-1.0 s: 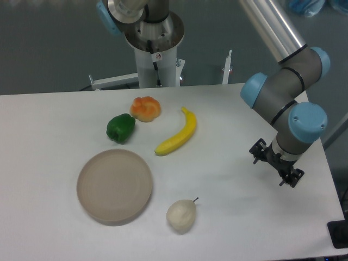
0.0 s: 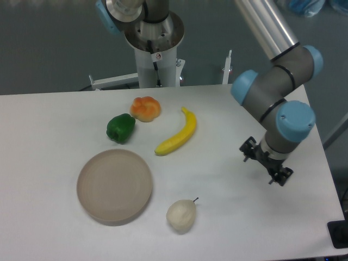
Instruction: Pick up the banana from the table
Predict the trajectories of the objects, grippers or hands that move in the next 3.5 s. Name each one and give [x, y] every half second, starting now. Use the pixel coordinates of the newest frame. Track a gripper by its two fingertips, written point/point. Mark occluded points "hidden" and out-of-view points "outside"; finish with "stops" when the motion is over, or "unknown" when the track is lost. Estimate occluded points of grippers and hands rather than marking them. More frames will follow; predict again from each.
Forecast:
yellow banana: [179, 134] [179, 134] [179, 134] [179, 134] [179, 134] [181, 136] [213, 148] [246, 159]
gripper: [272, 182]/[248, 161] [222, 157]/[200, 139] [181, 155]/[159, 138] [177, 152]/[157, 135] [181, 150]/[168, 140] [178, 146]/[178, 146] [211, 156]/[211, 156] [252, 170]/[252, 170]

